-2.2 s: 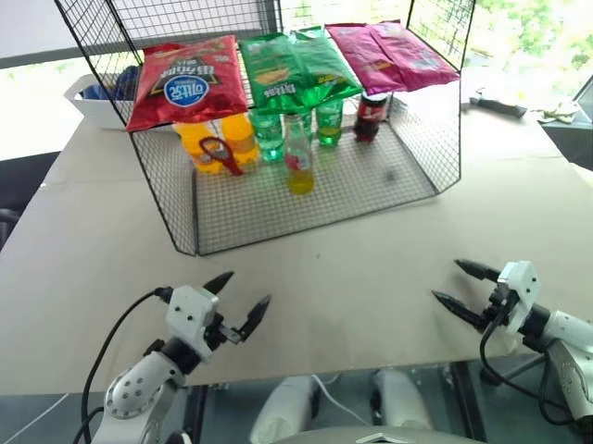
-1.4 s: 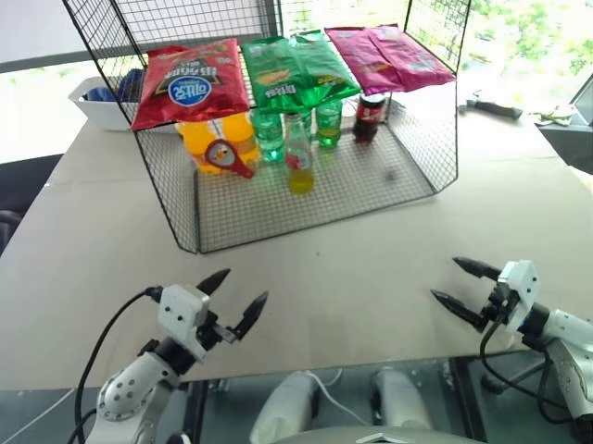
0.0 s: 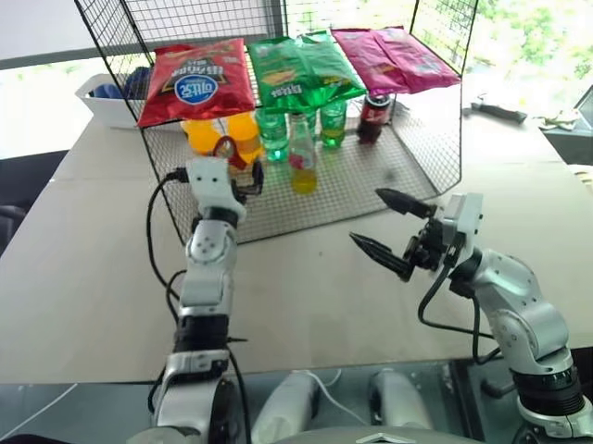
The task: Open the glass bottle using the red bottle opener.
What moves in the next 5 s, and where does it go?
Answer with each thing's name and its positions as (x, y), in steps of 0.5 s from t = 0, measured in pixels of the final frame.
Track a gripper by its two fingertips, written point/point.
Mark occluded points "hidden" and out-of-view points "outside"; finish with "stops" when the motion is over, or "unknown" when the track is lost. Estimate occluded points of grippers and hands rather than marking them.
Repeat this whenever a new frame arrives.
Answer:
red bottle opener: (229, 153) (228, 154) (233, 153) (292, 192) (328, 220) (334, 228) (337, 233) (347, 244) (366, 236) (364, 240) (362, 242)
left gripper: (216, 155)/(258, 157) (229, 146)/(251, 152) (246, 137)/(244, 148) (315, 182)/(308, 189) (358, 217)/(350, 221) (364, 226)/(356, 228) (365, 230)/(357, 231) (373, 225)/(362, 217) (372, 224)/(359, 214) (370, 220)/(361, 217) (369, 215)/(363, 216)
right gripper: (349, 233)/(375, 191) (350, 232)/(376, 190) (350, 232)/(377, 190) (346, 254)/(368, 217) (347, 262)/(356, 242) (348, 256)/(353, 248) (346, 261)/(352, 254) (346, 280)/(351, 272) (361, 269)/(367, 263) (360, 273)/(365, 267) (351, 285)/(356, 273)

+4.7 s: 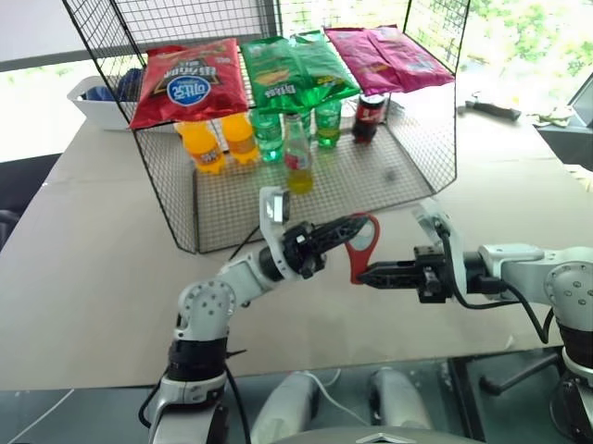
red bottle opener: (361, 243) (362, 241) (363, 236) (361, 233) (364, 226) (392, 209) (438, 157) (437, 150) (433, 150) (435, 147) (438, 142)
glass bottle with yellow drink: (298, 158) (298, 158) (298, 158) (298, 158) (298, 158) (298, 158) (301, 158) (299, 158) (298, 158) (300, 156) (314, 189)
left gripper: (369, 217)/(362, 218) (370, 214)/(364, 215) (370, 209)/(364, 211) (364, 206)/(359, 208) (359, 209)/(352, 209) (344, 196)/(333, 195) (292, 166)/(318, 174) (275, 152)/(311, 163) (279, 151)/(316, 158) (286, 149)/(318, 154) (302, 181)/(337, 191)
right gripper: (357, 277)/(362, 270) (347, 290)/(351, 275) (333, 285)/(338, 274) (334, 276)/(340, 271) (339, 268)/(344, 265) (367, 244)/(374, 242) (412, 182)/(420, 178) (416, 167)/(424, 163) (412, 167)/(420, 163) (411, 165)/(420, 160) (414, 160)/(422, 156)

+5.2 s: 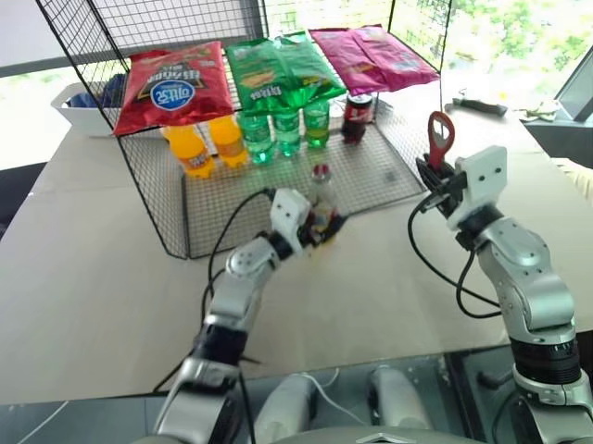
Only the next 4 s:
red bottle opener: (439, 140) (432, 139) (433, 142) (423, 152) (376, 184) (342, 204) (339, 202) (341, 194) (339, 179)
glass bottle with yellow drink: (322, 212) (326, 237) (323, 239) (324, 239) (325, 239) (326, 239) (327, 238) stops
red bottle cap: (321, 170) (329, 198) (321, 201) (325, 203) (328, 203) (329, 202) (328, 201) (333, 198) (333, 185)
left gripper: (310, 203)/(348, 216) (320, 223)/(359, 243) (322, 204)/(362, 230) (331, 196)/(355, 220) (328, 204)/(358, 221) (330, 205)/(360, 223) (329, 204)/(359, 221) (332, 201)/(361, 218) (334, 198)/(363, 216)
right gripper: (415, 158)/(423, 154) (408, 159)/(417, 155) (410, 161)/(419, 156) (404, 169)/(412, 164) (371, 191)/(378, 186) (351, 198)/(351, 192) (347, 196)/(348, 189) (351, 173)/(354, 165) (350, 151)/(354, 142)

